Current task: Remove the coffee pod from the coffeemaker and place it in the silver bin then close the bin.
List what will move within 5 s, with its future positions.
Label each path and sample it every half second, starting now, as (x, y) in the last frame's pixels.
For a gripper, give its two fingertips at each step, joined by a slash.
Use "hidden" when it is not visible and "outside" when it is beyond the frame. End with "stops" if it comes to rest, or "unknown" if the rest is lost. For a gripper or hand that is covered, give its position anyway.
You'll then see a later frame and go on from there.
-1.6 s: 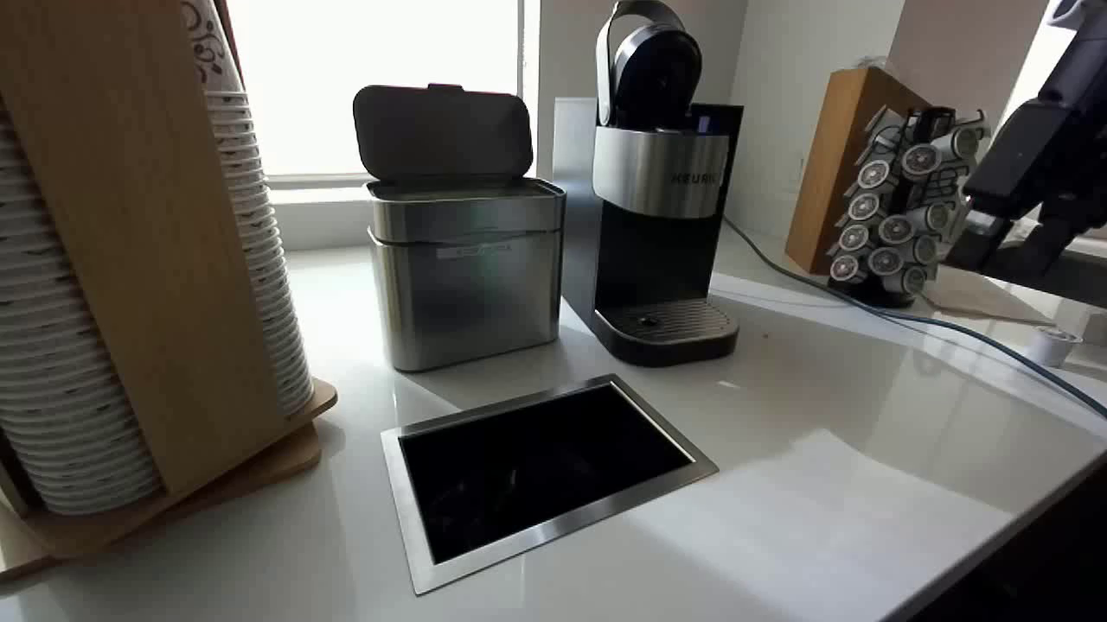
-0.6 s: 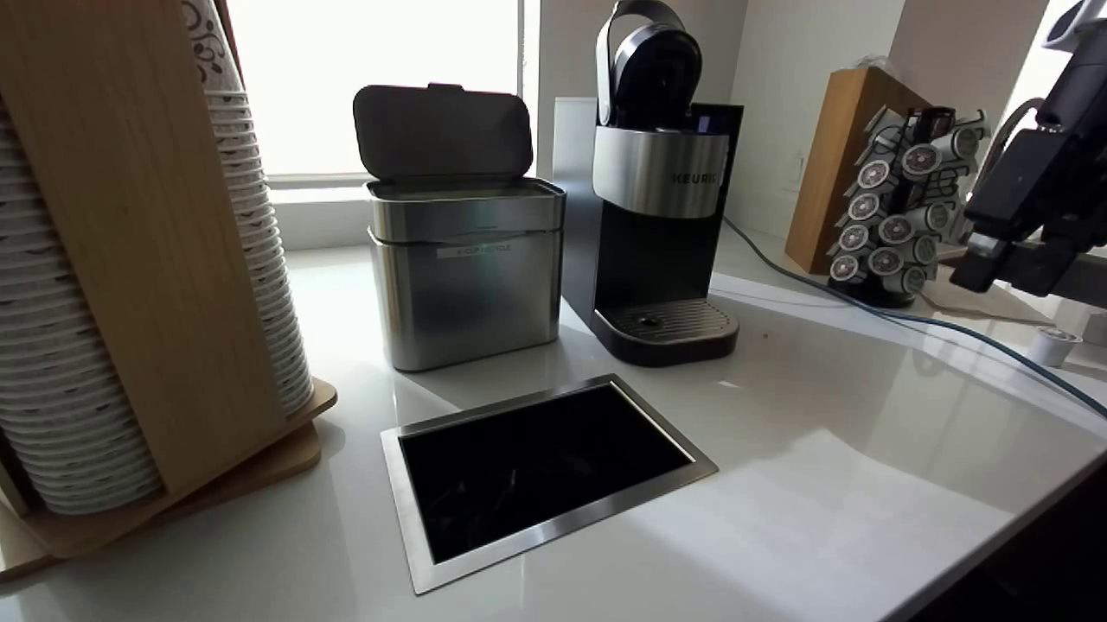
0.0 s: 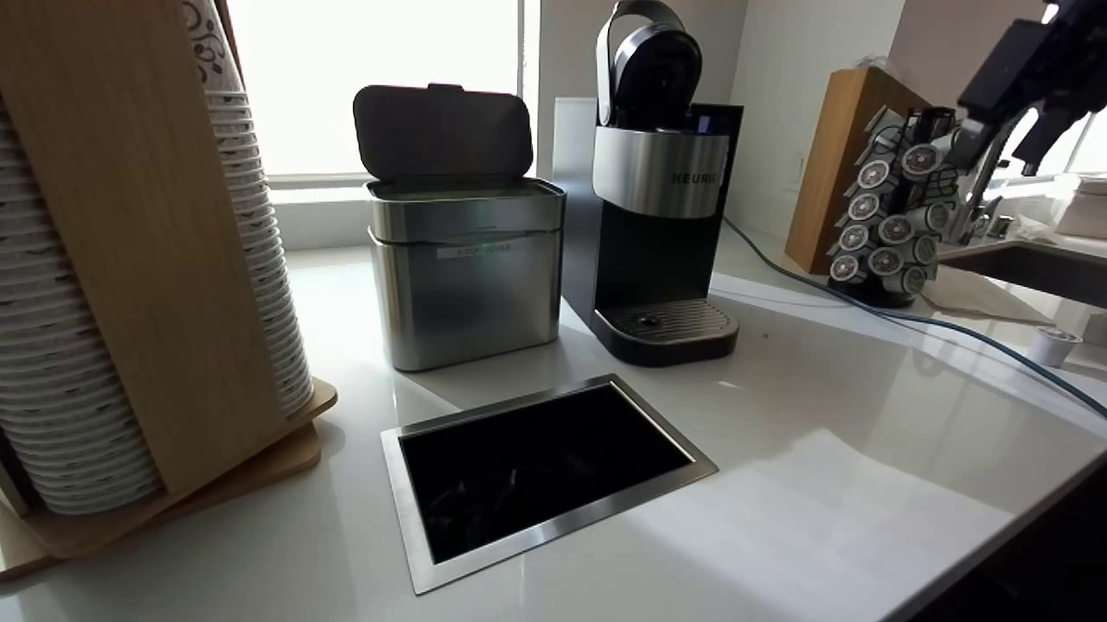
gripper: (1014, 163)/(955, 167) (909, 29)/(845, 17) (875, 14)/outside (874, 13)/outside (800, 19)/outside (761, 54)/(698, 23) (735, 77)/(675, 51) (686, 101)/(650, 88) (669, 122)/(632, 110) (676, 129)/(643, 120) (690, 126)/(647, 118)

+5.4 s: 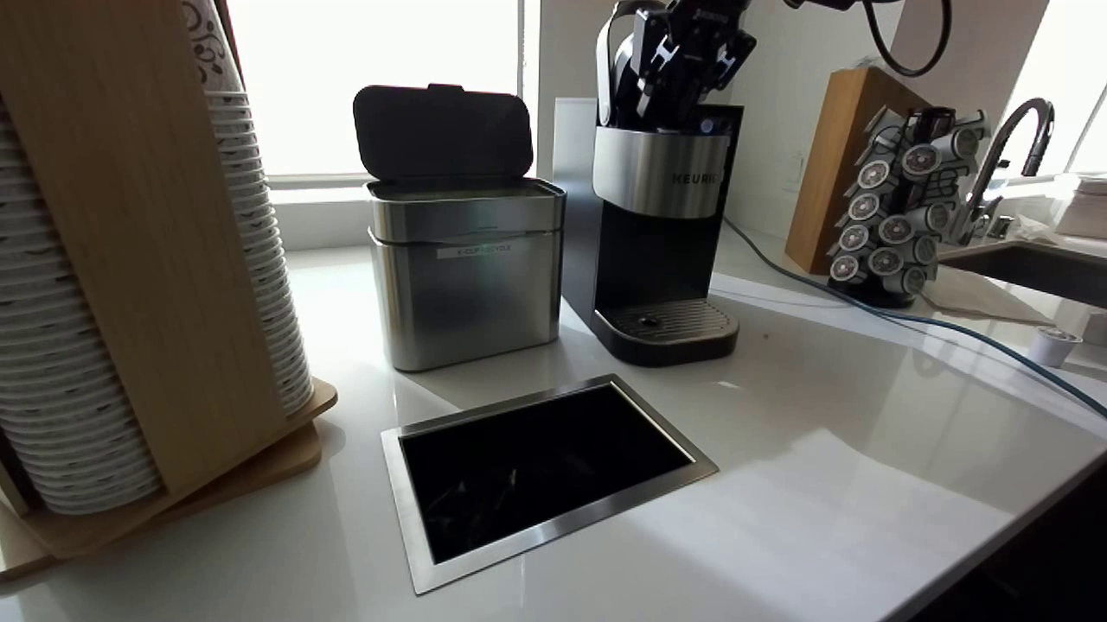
gripper: (678, 120)/(642, 115) (663, 126)/(629, 121) (672, 130)/(645, 127) (665, 130)/(656, 129) (659, 128)/(658, 128) (670, 100)/(669, 100) (681, 101)/(661, 98) (708, 111)/(653, 102) (729, 125)/(676, 117) (740, 119)/(685, 114) (714, 113)/(663, 108)

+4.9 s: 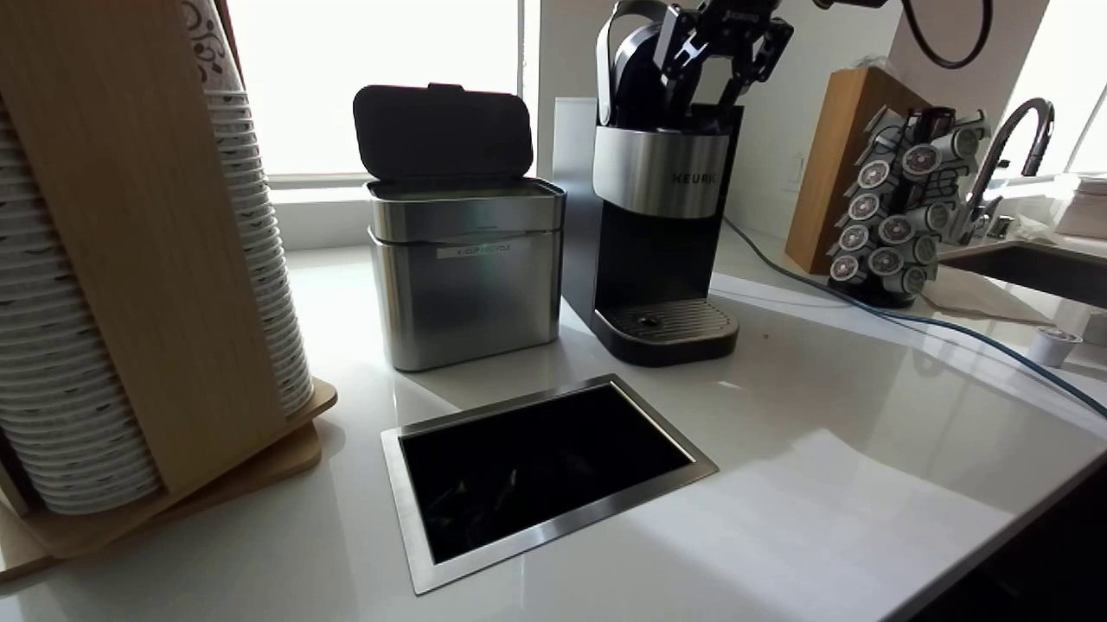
white coffee pod: hidden hidden hidden hidden hidden hidden hidden hidden (676, 140) (695, 57) hidden
gripper: (717, 113)/(666, 110) (702, 109)/(647, 102) (699, 114)/(642, 106) (701, 132)/(647, 126) (704, 133)/(650, 127) (700, 130)/(651, 128) (696, 129)/(652, 129) (690, 130)/(655, 130) (690, 129)/(656, 130) (720, 35)/(684, 30) outside

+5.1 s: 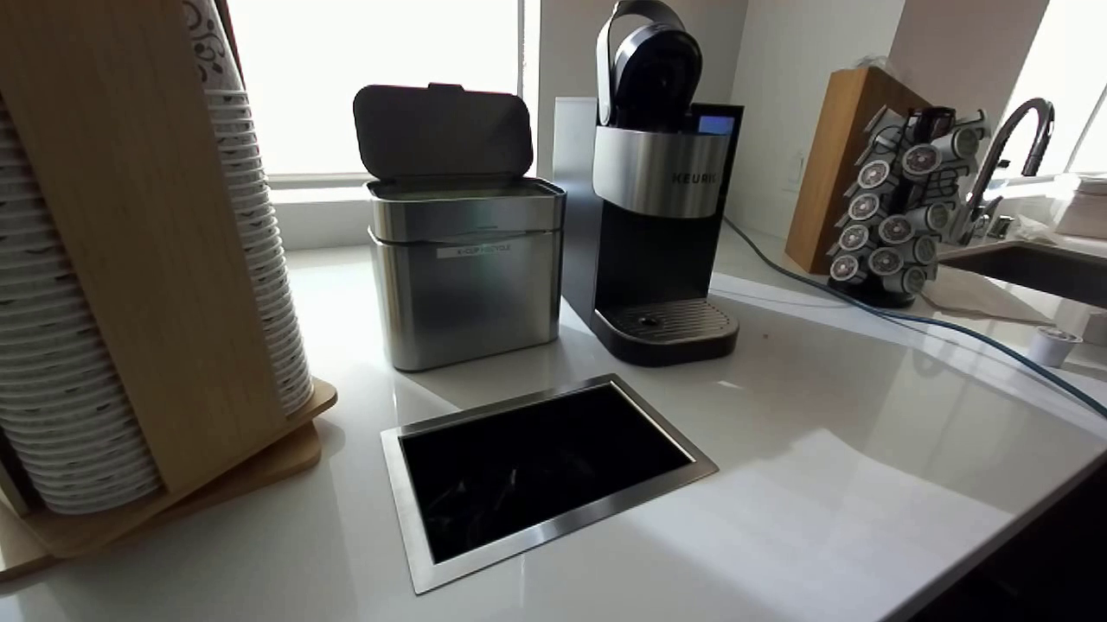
white coffee pod: hidden hidden hidden hidden (472, 40) (467, 122) (451, 151) (448, 155) hidden hidden hidden
gripper: outside outside outside outside (496, 30)/(457, 7) (485, 109)/(447, 97) (468, 130)/(432, 123) (461, 140)/(423, 135) (471, 99)/(406, 87) (463, 9)/outside (501, 21)/(446, 2)

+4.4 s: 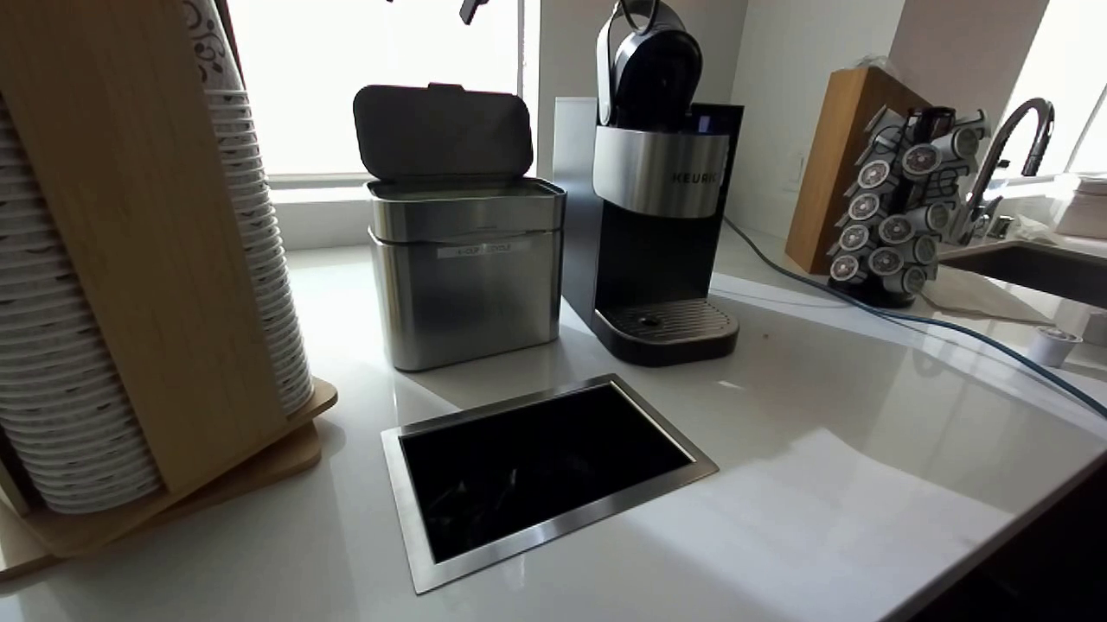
gripper: (461, 16)/outside (495, 19)/outside (503, 40)/(453, 29) (513, 42)/(468, 39) (531, 50)/(505, 57) (550, 57)/(535, 68) (527, 41)/(535, 64) (520, 41)/(532, 65) (493, 52)/(508, 88) (452, 44)/(470, 87) (427, 57)/(445, 95)

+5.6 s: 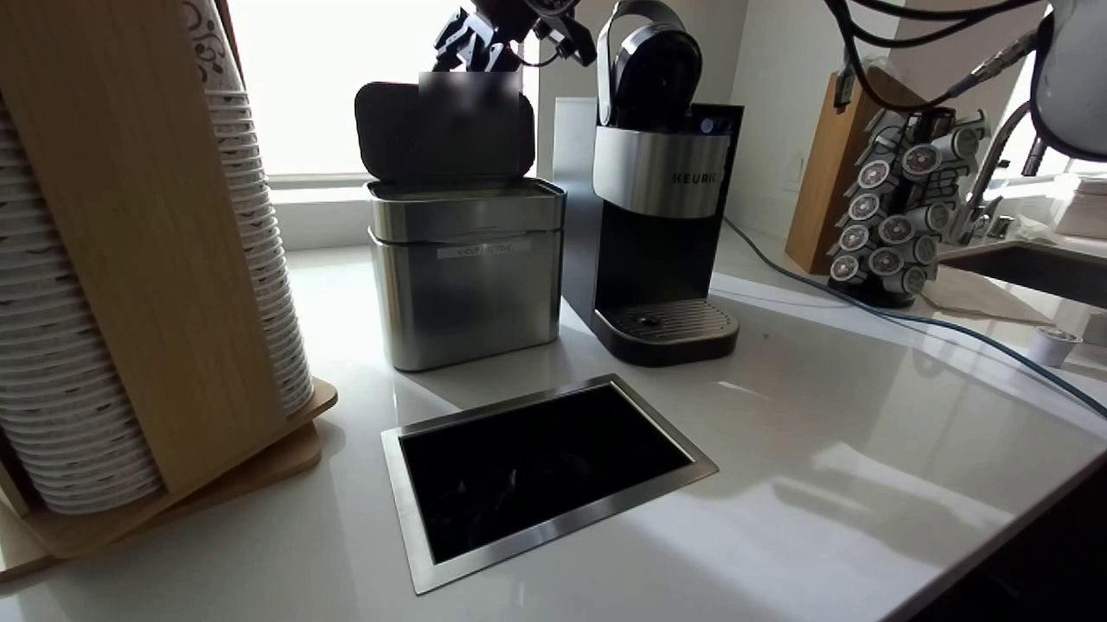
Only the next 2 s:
silver bin lid: (445, 131) (461, 152) (464, 187) stops
gripper: (427, 93)/(450, 124) (416, 78)/(453, 102) (397, 60)/(438, 81) outside outside

